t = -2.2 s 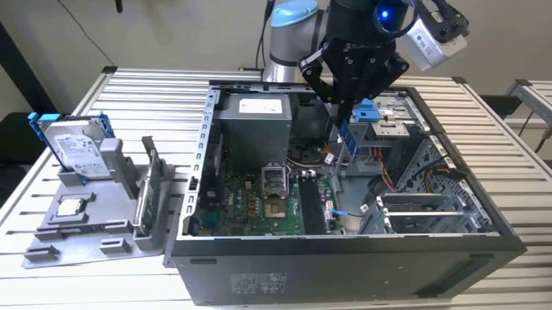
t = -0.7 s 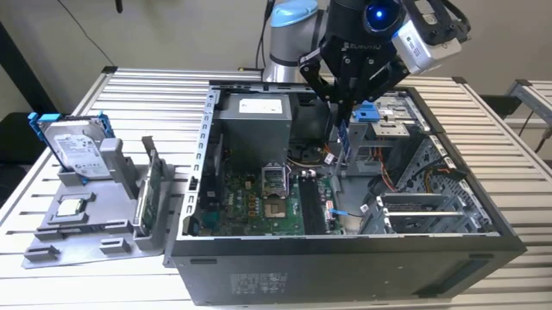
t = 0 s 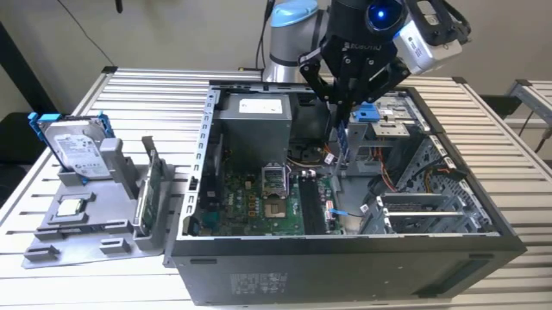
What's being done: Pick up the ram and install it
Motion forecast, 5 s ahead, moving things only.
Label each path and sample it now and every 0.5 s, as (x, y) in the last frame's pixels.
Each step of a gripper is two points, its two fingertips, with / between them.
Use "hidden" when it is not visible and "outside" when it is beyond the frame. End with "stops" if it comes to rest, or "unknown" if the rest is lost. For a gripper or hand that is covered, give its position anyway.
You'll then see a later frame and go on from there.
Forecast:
blue RAM stick: (340, 127) (339, 130) (339, 132) (339, 135) (339, 136) (339, 137) (339, 139) (338, 141) (337, 144) (336, 147) (335, 150)
gripper: (340, 124)/(336, 124) (340, 126)/(336, 126) (339, 130)/(336, 130) (339, 133)/(336, 133) (338, 134)/(335, 134) (338, 134)/(335, 134) (338, 136)/(335, 136) (337, 138)/(334, 138) (336, 142)/(333, 142) stops

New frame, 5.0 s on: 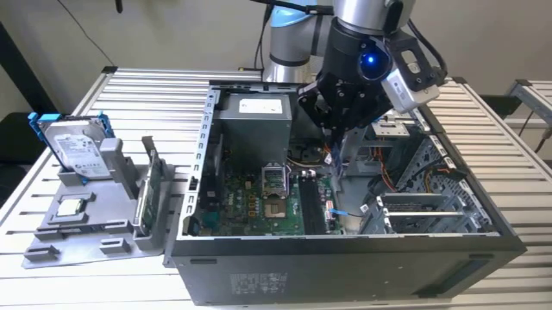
blue RAM stick: (335, 150) (334, 150) (333, 150) (333, 150) (332, 150) (331, 151) (331, 154) (329, 158) (329, 162) (327, 166) (325, 169)
gripper: (334, 145)/(331, 145) (333, 144)/(330, 144) (332, 144)/(329, 144) (331, 143)/(329, 143) (331, 143)/(328, 143) (330, 144)/(327, 144) (329, 146)/(327, 146) (328, 149)/(325, 149) (328, 152)/(325, 152) (325, 156)/(323, 156) (324, 159)/(322, 159)

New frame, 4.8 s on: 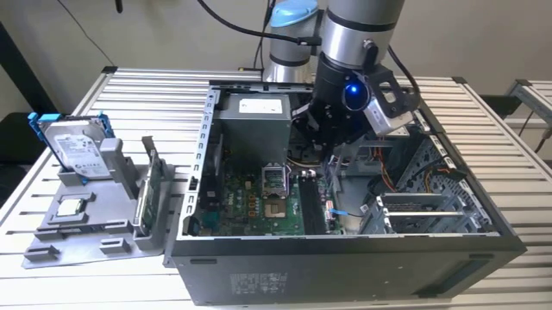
blue RAM stick: (325, 168) (325, 171) (325, 174) (326, 177) (327, 178) (327, 178) (327, 180) (328, 182) (327, 184) (326, 188) (325, 190)
gripper: (325, 158)/(322, 158) (324, 161)/(322, 161) (324, 163)/(322, 163) (326, 165)/(323, 165) (327, 166)/(325, 166) (327, 166)/(325, 166) (327, 167)/(325, 167) (327, 169)/(325, 169) (327, 172)/(325, 172) (327, 175)/(324, 175) (326, 179)/(323, 179)

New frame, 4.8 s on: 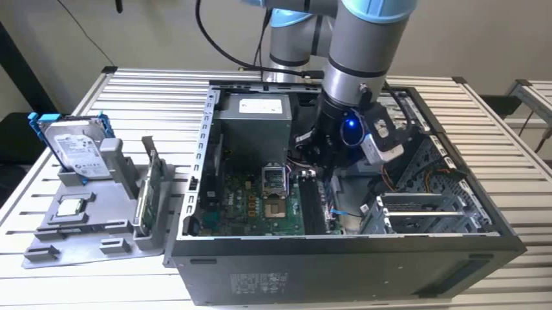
blue RAM stick: (325, 189) (325, 192) (325, 194) (325, 197) (325, 199) (325, 200) (325, 201) (323, 201) stops
gripper: (326, 177)/(324, 177) (325, 180)/(323, 180) (325, 182)/(323, 182) (326, 185)/(323, 185) (326, 189)/(324, 189) (326, 192)/(324, 192) (326, 193)/(323, 193) (325, 195)/(322, 195) stops

